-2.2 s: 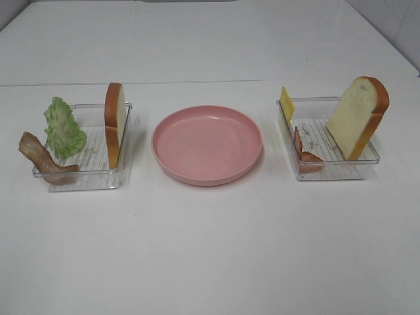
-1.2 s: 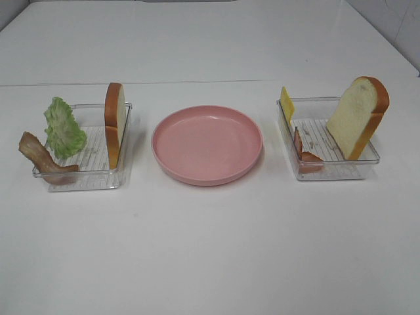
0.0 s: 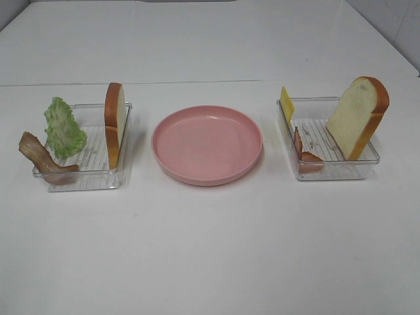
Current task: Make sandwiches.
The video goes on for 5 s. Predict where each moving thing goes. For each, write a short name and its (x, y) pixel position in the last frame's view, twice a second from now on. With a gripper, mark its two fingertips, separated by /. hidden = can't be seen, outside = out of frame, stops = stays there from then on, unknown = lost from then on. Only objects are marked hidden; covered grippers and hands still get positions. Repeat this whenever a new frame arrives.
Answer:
white bread slice: (115, 125) (115, 125) (115, 125) (115, 125) (115, 125) (115, 125) (115, 125) (115, 126) (114, 126) (138, 118) (177, 105)
left gripper: outside outside outside outside (42, 87)/(96, 83) (61, 93)/(113, 91) (87, 99)/(133, 101) (95, 100)/(128, 103) (103, 101)/(124, 104) (125, 93)/(142, 96) (158, 80)/(176, 80)

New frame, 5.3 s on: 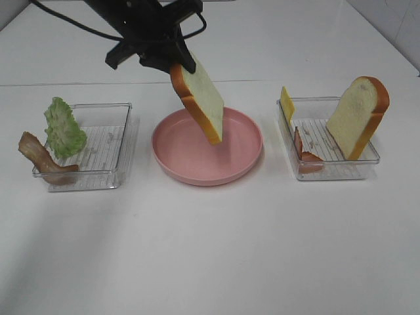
white bread slice: (198, 97) (217, 131) (220, 128) (221, 133) (209, 139) (204, 149) stops
left gripper: (176, 73)/(194, 72) (193, 108)/(211, 106) (198, 108)/(215, 106) (197, 113)/(217, 109) (175, 128)/(217, 114) (150, 113)/(193, 107) (104, 69)/(152, 74) (53, 75)/(103, 76) (33, 96)/(81, 97) (38, 118)/(77, 119) (52, 122)/(68, 123)

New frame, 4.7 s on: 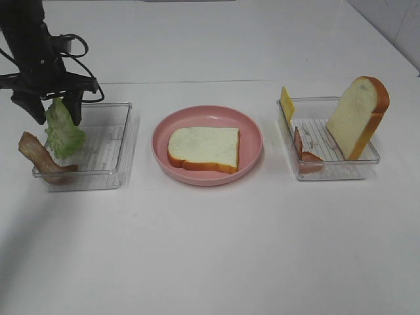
green lettuce leaf: (64, 129) (68, 129) (113, 106) (158, 83) (200, 69) (219, 115) (211, 141) (202, 144) (199, 145) stops
left gripper: (42, 124)/(77, 125) (59, 120)/(67, 121) (104, 97)/(112, 99) (149, 75)/(157, 76) (191, 61)/(198, 62) (213, 107)/(219, 108) (202, 136)/(214, 137) (170, 117)/(204, 120) (136, 79)/(176, 81) (64, 47)/(112, 50) (4, 71)/(44, 74)

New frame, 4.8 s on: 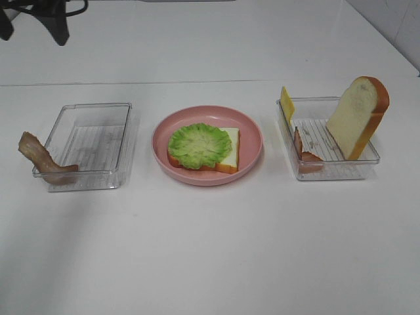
brown bacon strip: (45, 161) (45, 161) (45, 161) (45, 161) (46, 161) (47, 161) (89, 143) (152, 118) (214, 92) (223, 109) (215, 139)
left gripper: (7, 40)/(62, 45) (0, 116)/(17, 116) (0, 138)/(32, 139) (9, 154)/(49, 153) (31, 154)/(47, 153) (38, 150)/(45, 152) (82, 132)/(88, 133) (147, 107)/(153, 105) (212, 81)/(218, 78) (214, 99)/(220, 96) (193, 128)/(201, 125)

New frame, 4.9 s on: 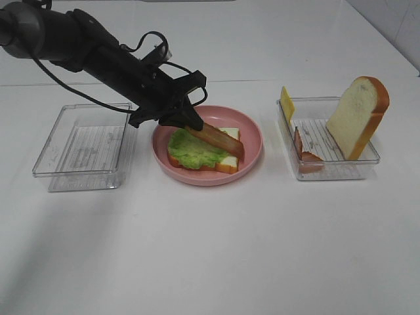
brown bacon strip: (215, 138) (216, 143) (217, 147) stops
left gripper: (196, 129)/(202, 127) (170, 119)/(193, 113) (137, 98)/(175, 91) (19, 33)/(75, 35) outside outside outside outside outside outside outside
right gripper: outside outside outside outside outside outside outside outside outside (383, 117)/(413, 123) (346, 126)/(378, 129)

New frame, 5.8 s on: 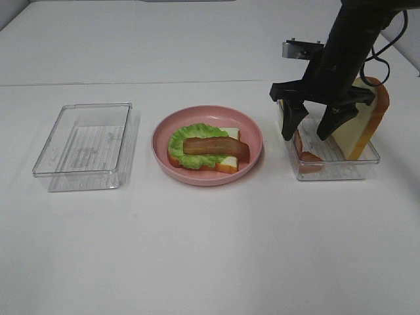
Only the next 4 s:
pinkish bacon strip: (306, 154) (307, 153) (309, 142) (277, 127) (223, 113) (170, 98) (182, 121) (192, 134) (194, 138)
right gripper: (286, 140)/(321, 139) (293, 140)/(306, 140) (300, 129)/(304, 130) (270, 113)/(274, 115) (218, 96)/(222, 99) (166, 79)/(170, 84) (186, 105)/(191, 109) (198, 115)/(217, 124) (210, 95)/(241, 105)

